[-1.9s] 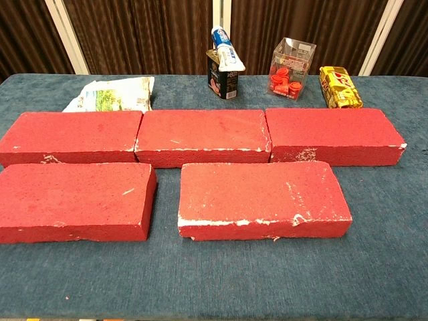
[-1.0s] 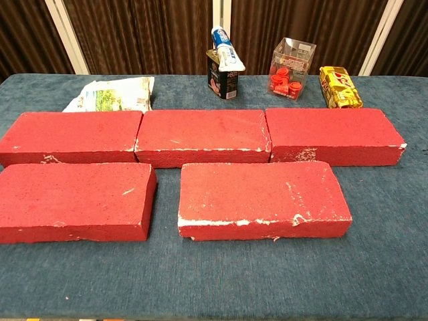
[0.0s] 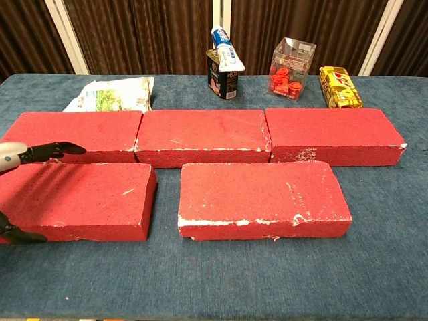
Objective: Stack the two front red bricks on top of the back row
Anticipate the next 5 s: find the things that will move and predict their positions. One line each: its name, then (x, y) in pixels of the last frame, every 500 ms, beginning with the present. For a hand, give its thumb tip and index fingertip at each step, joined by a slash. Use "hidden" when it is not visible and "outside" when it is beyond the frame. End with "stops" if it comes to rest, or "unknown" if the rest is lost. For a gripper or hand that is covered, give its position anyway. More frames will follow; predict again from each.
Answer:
red foam brick: (70, 202) (70, 202) (70, 202) (70, 202) (69, 204) (68, 209) (64, 207) (64, 135) (93, 109) (110, 112) (110, 116)
left robot hand: (46, 239)/(86, 152) (47, 231)/(84, 150) (47, 235)/(86, 156) (47, 238)/(88, 160) (48, 240)/(89, 162) (47, 240)/(87, 163) (37, 239)/(82, 158) (41, 163)/(77, 90) (79, 130)/(107, 70) (100, 130)/(124, 75) (102, 134)/(126, 80)

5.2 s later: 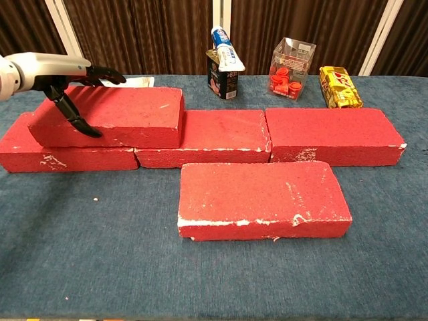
left robot hand: (101, 135)/(125, 82) (103, 140)/(126, 87) (104, 139)/(127, 86) (105, 139)/(129, 85) (106, 139)/(130, 86) (107, 139)/(130, 89) (105, 144)/(132, 88) (77, 122)/(104, 57) (38, 102)/(64, 25) outside outside
right robot hand: outside outside outside outside outside outside outside outside outside (394, 201)/(352, 115) (332, 234)/(277, 147)

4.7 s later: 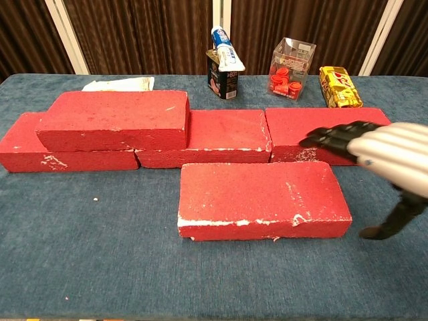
red foam brick with chipped white edge: (262, 201) (262, 201) (262, 201) (262, 201) (263, 202) (266, 197) (278, 149) (285, 97) (273, 102) (262, 113) (263, 115)
right robot hand: (360, 235)/(300, 144) (312, 233)/(262, 149) (286, 236)/(243, 155) (278, 238)/(238, 159) (274, 238)/(238, 159) (277, 235)/(243, 151) (288, 188)/(256, 101) (295, 131)/(260, 55) (283, 128)/(247, 66) (273, 138)/(239, 78) (272, 139)/(241, 80)

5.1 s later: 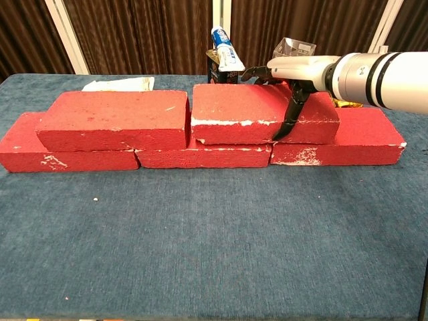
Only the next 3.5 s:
red foam brick with chipped white edge: (263, 114) (261, 116) (259, 118) stops
right robot hand: (273, 139)/(241, 80) (270, 140)/(239, 81) (269, 142)/(237, 83) (268, 143)/(236, 85) (266, 143)/(234, 86) (266, 145)/(231, 87) (275, 135)/(239, 72) outside

